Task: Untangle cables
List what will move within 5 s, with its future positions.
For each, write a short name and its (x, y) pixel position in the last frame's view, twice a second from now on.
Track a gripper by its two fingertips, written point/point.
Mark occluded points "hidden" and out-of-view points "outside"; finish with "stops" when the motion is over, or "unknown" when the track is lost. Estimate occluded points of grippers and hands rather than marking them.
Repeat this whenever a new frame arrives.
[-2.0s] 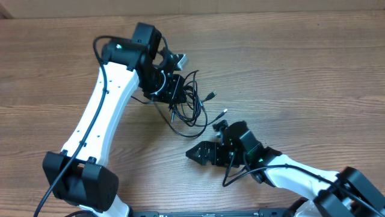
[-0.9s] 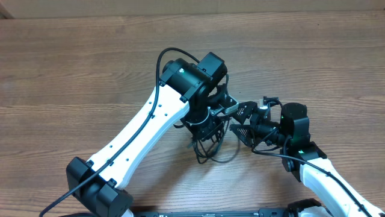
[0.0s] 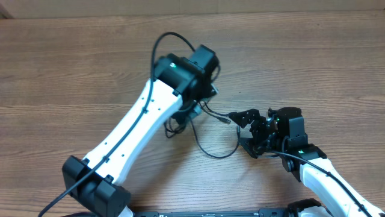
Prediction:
thin black cable with small plugs: (189, 118) (192, 109) (205, 85) (207, 57) (195, 78) (182, 110) stops
black cable with silver plugs: (196, 130) (190, 124) (198, 106) (201, 83) (194, 102) (186, 130) stops
black cable with large USB plug: (186, 119) (191, 110) (204, 87) (207, 58) (190, 80) (172, 112) stops
robot's left gripper: (178, 111)/(178, 111) (163, 103)/(163, 103) (214, 72)/(214, 72) (206, 33)/(207, 33) (179, 83)/(190, 67) (152, 105)/(177, 83) (162, 109)/(185, 90) (151, 122)/(173, 101) (124, 125)/(144, 103) (102, 141)/(116, 109) (156, 127)/(166, 107)
robot's right gripper: (231, 118)/(239, 139) (230, 116)/(240, 134) (227, 119)/(242, 129) (227, 128)/(242, 139) (229, 136)/(245, 149) (233, 134)/(251, 147) (237, 132)/(256, 145) (238, 133)/(257, 147) stops

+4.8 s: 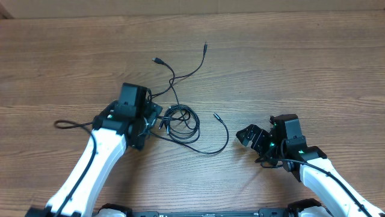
thin black cable with small plugs: (182, 110) (182, 110) (183, 112) (184, 113) (185, 113) (185, 113) (192, 111) (224, 98) (265, 89) (305, 81) (328, 75)
black cable with silver plugs: (186, 130) (186, 132) (186, 138) (187, 142) (188, 142) (188, 143) (189, 143) (190, 139) (184, 140) (177, 140) (177, 138)
black cable with large USB plug: (172, 112) (172, 112) (172, 114) (175, 115) (176, 116) (177, 116) (179, 115) (180, 113) (178, 117) (175, 122) (184, 121)
robot's left gripper: (143, 136)/(156, 110) (164, 119)/(164, 119) (171, 117)/(171, 117) (176, 119)/(176, 119) (176, 119)/(176, 119) (179, 120)/(179, 120) (182, 119)/(182, 119) (158, 122)/(158, 122) (127, 110)/(127, 110) (124, 119)/(125, 117) (126, 120)/(126, 119)
robot's right gripper: (239, 136)/(258, 149) (232, 133)/(250, 142) (206, 123)/(220, 118) (190, 121)/(203, 120) (185, 125)/(197, 122) (182, 120)/(190, 118) (188, 120)/(189, 120) (257, 88)/(257, 88) (323, 92)/(323, 92) (347, 66)/(347, 66) outside

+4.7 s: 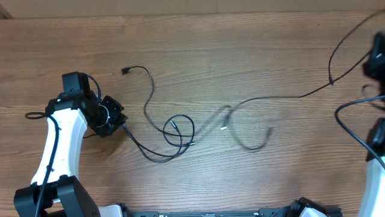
thin black cable with small plugs: (322, 77) (331, 74) (341, 70) (349, 67) (348, 67) (345, 65) hidden (374, 118) (375, 120) (377, 123) (375, 124)
black cable with silver plugs: (174, 140) (179, 136) (183, 133) (186, 128) (181, 119) (181, 122) stops
black cable with large USB plug: (174, 124) (190, 120) (205, 116) (218, 113) (218, 112) (206, 106) (194, 108) stops
robot's left gripper: (125, 119)/(126, 118) (123, 125)/(131, 114) (170, 112)/(189, 97) (215, 106)/(241, 118) (228, 119)/(243, 132) (213, 122)/(213, 122) (189, 103)/(189, 103) (186, 108)/(190, 110) (185, 108)/(190, 112) (184, 106)/(193, 113) (176, 100)/(202, 119)

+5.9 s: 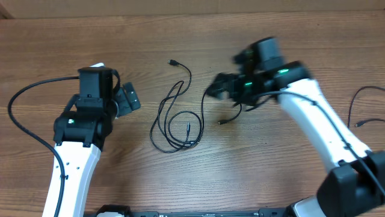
black cable with silver plugs: (179, 123) (179, 123) (182, 120) (180, 88) (192, 72) (235, 57) (260, 103) (265, 116) (265, 116) (263, 114) (270, 90)
robot's right gripper: (205, 94)/(229, 98) (156, 130)/(180, 121) (175, 119)/(175, 119) (184, 57)/(184, 57) (212, 2)/(212, 2) outside outside (288, 40)/(322, 47) (281, 77)/(311, 85) (282, 103)/(294, 106) (299, 72)/(299, 72)

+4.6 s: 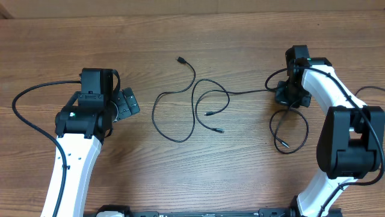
black cable with silver plugs: (262, 113) (272, 84) (309, 24) (318, 40) (310, 56) (303, 72) (310, 52) (247, 112) (238, 81) (282, 64) (326, 48)
black cable with large USB plug: (189, 102) (191, 102) (224, 83) (236, 75) (233, 75) stops
robot's right gripper: (288, 104)/(289, 104) (310, 49)/(310, 49) outside outside outside (332, 5)/(332, 5) (327, 20)/(327, 20) (246, 63)/(246, 63) (271, 24)/(271, 24) outside (338, 15)/(338, 15)

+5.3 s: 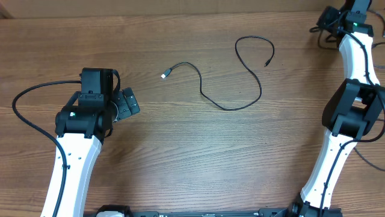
thin black cable with small plugs: (367, 124) (367, 124) (367, 124) (367, 124) (368, 136) (372, 152) (373, 156) stops
black cable with large USB plug: (230, 76) (230, 76) (230, 76) (230, 76) (230, 76) (230, 76) (230, 76) (230, 76) (230, 76) (232, 74) (238, 70)
robot's right gripper: (325, 15)/(342, 23) outside/(374, 13) (366, 65)/(367, 65) (352, 90)/(352, 90) (375, 113)/(375, 113) outside (363, 68)/(369, 77) (265, 55)/(284, 64) (207, 88)/(226, 82) (213, 96)/(213, 96) (238, 50)/(238, 50)

